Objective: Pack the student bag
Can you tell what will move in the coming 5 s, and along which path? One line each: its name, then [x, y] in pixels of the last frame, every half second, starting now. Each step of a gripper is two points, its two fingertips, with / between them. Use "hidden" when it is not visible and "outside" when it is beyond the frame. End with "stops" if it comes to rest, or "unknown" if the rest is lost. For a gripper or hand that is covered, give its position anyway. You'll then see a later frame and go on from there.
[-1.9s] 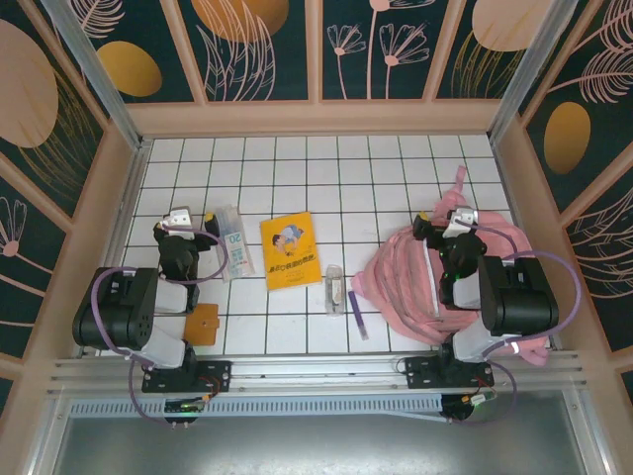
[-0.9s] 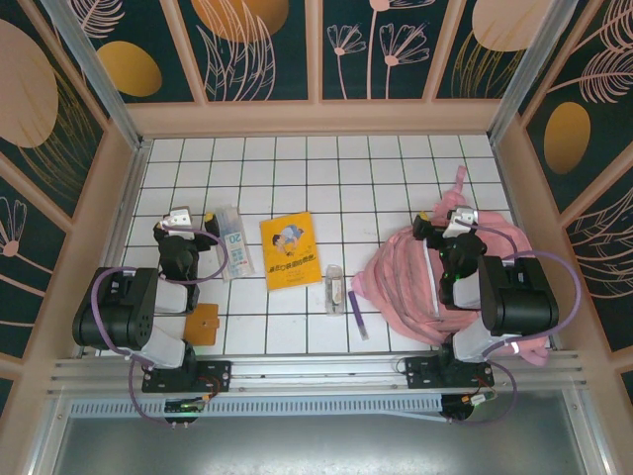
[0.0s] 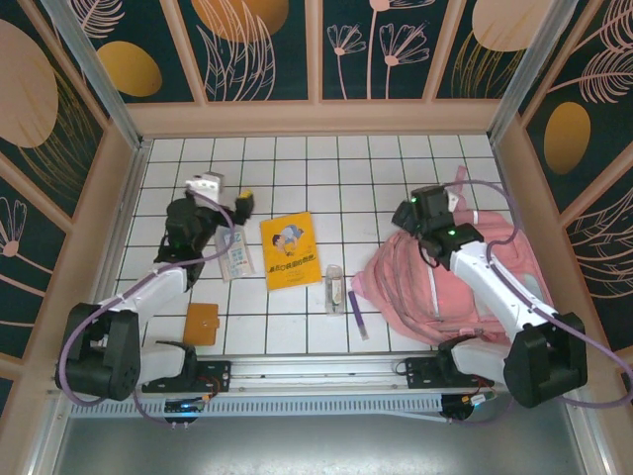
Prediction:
pink backpack: [455, 280] [440, 260] [424, 240] [415, 222] [413, 215] [416, 206] [412, 197] [404, 190] [397, 185] stops
robot's left gripper: [211, 182]/[246, 190] [284, 206]/[306, 233] [301, 206]/[321, 234] [310, 184]/[336, 201] [311, 200]/[338, 208] [310, 199]/[338, 203] [310, 198]/[337, 203] [321, 193]/[337, 220] [351, 173]/[354, 204] [343, 191]/[347, 217] [344, 214]/[345, 230]
robot's right gripper: [406, 213]/[433, 228] [405, 264]/[421, 268] [400, 227]/[400, 227] [364, 182]/[375, 180] [386, 206]/[404, 209] [369, 213]/[375, 212] [362, 201]/[362, 201] [382, 181]/[394, 173] [444, 196]/[453, 207] [399, 204]/[405, 215] [397, 206]/[405, 218]

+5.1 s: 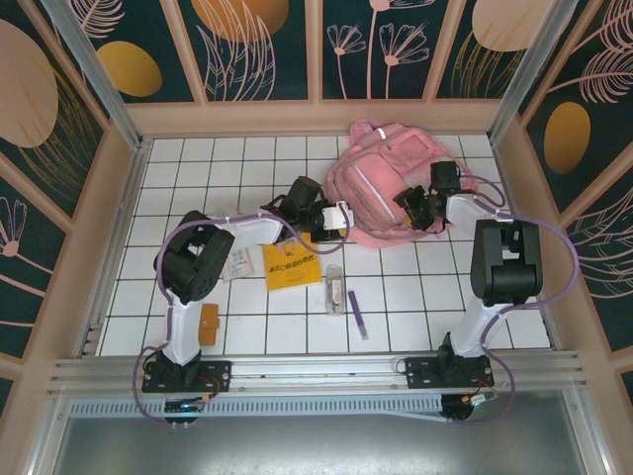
pink backpack: [397, 185] [395, 189] [394, 198] [390, 200] [384, 202] [375, 204] [370, 203] [370, 203] [372, 198] [369, 198] [365, 197]
small clear stationery case: [335, 290] [335, 290] [335, 290] [335, 290] [335, 293] [335, 302] stops
robot's left gripper: [343, 218]/[345, 231] [347, 242]/[347, 242] [364, 239]/[363, 255] [345, 157]/[367, 178] [337, 191]/[357, 199] [329, 215]/[346, 222] [327, 202]/[341, 217] [360, 200]/[365, 227] [366, 214]/[366, 214] [344, 192]/[344, 192] [343, 186]/[343, 186]
robot's right gripper: [397, 205]/[405, 219] [403, 198]/[415, 208] [414, 199]/[424, 206] [409, 202]/[416, 206] [411, 211]/[422, 219] [394, 201]/[400, 206] [377, 182]/[385, 188] [429, 191]/[437, 200] [429, 201]/[438, 210] [422, 200]/[431, 199] [421, 213]/[427, 206]

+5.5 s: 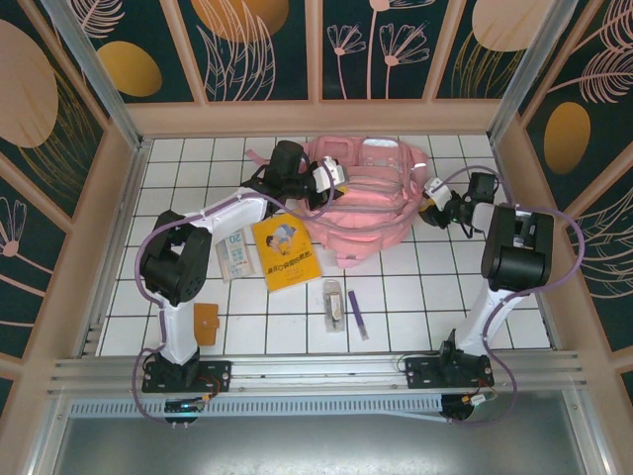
pink backpack: [362, 197] [363, 198] [364, 198] [365, 197] [369, 194] [372, 191] [375, 190] [379, 189] stops
robot's left gripper: [346, 186]/[346, 187] [347, 188]/[347, 188] [347, 188]/[347, 188] [347, 188]/[347, 188] [349, 182]/[349, 182] [353, 181]/[353, 182] [358, 185]/[358, 185] [352, 176]/[360, 186] [350, 202]/[361, 210] [349, 231]/[362, 236] [349, 229]/[363, 233]
robot's right gripper: [419, 210]/[425, 202] [418, 210]/[425, 202] [419, 202]/[422, 199] [424, 204]/[424, 204] [420, 220]/[420, 220] [397, 235]/[397, 234] [366, 248]/[366, 247] [356, 248]/[360, 246] [395, 233]/[400, 247] [385, 236]/[386, 242] [381, 228]/[381, 228]

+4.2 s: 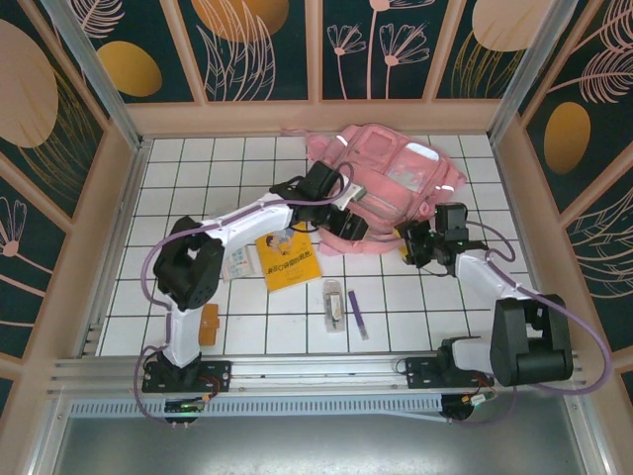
robot's left gripper: [352, 225]/[364, 232] [352, 229]/[365, 234] [351, 230]/[356, 231] [343, 225]/[343, 225] [329, 223]/[329, 223] [336, 218]/[336, 218] [338, 222]/[338, 222] [337, 222]/[337, 222] [312, 204]/[312, 204] [307, 187]/[307, 187] [302, 186]/[312, 193]
robot's right gripper: [395, 233]/[399, 248] [384, 233]/[384, 233] [380, 227]/[380, 227] [382, 226]/[382, 226] [397, 228]/[400, 234] [370, 207]/[382, 201] [350, 231]/[353, 218] [349, 229]/[349, 229] [365, 231]/[366, 231] [381, 219]/[381, 218] [384, 210]/[384, 210]

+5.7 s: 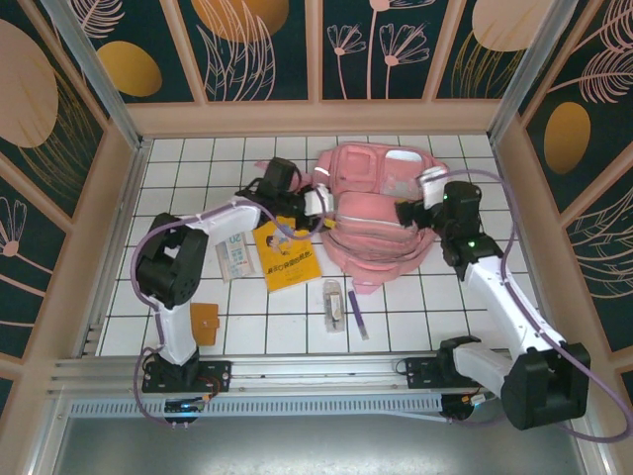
pink backpack: [379, 212] [380, 212] [382, 206] [377, 195] stops
yellow book: [287, 250] [287, 250] [287, 250] [287, 250] [287, 250] [287, 250] [287, 250] [286, 250] [284, 248] [283, 243] [288, 221]
robot's left gripper: [333, 205]/[334, 222] [351, 217]/[349, 236] [356, 216]/[356, 217] [362, 143]/[362, 143] [360, 156]/[362, 159] [293, 166]/[322, 180] [260, 257]/[289, 247] [262, 265]/[286, 253] [263, 263]/[286, 252] [261, 256]/[276, 247] [272, 222]/[274, 221]
robot's right gripper: [402, 201]/[438, 189] [443, 178]/[470, 196] [424, 192]/[450, 204] [383, 219]/[411, 206] [336, 258]/[353, 234] [321, 261]/[332, 236] [299, 234]/[308, 226] [305, 240]/[308, 239] [304, 237]/[304, 237] [305, 237]/[305, 237] [305, 240]/[314, 236]

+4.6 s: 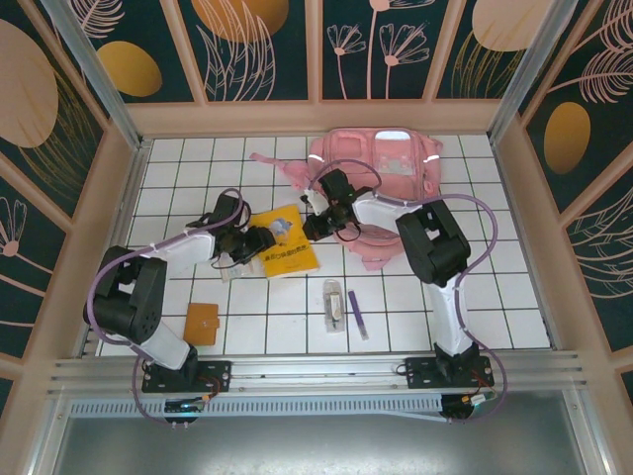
yellow book: [283, 241] [289, 216] [271, 115] [282, 125] [286, 135] [284, 136] [278, 134] [278, 137] [405, 109] [435, 124] [451, 140]
robot's left gripper: [261, 252]/[273, 244] [273, 210]/[275, 209] [253, 118]/[254, 117] [265, 124]/[266, 123] [268, 140]/[268, 139] [268, 140]/[269, 138] [262, 138]/[262, 136] [261, 146]/[265, 131] [327, 189]/[338, 211] [349, 192]/[354, 214] [358, 193]/[360, 219]
robot's right gripper: [305, 237]/[305, 237] [305, 225]/[316, 220] [327, 135]/[343, 152] [327, 137]/[330, 164] [315, 146]/[314, 177] [308, 152]/[304, 180] [305, 154]/[300, 187] [313, 142]/[312, 145] [427, 116]/[427, 119] [456, 127]/[457, 130] [472, 141]/[473, 144]

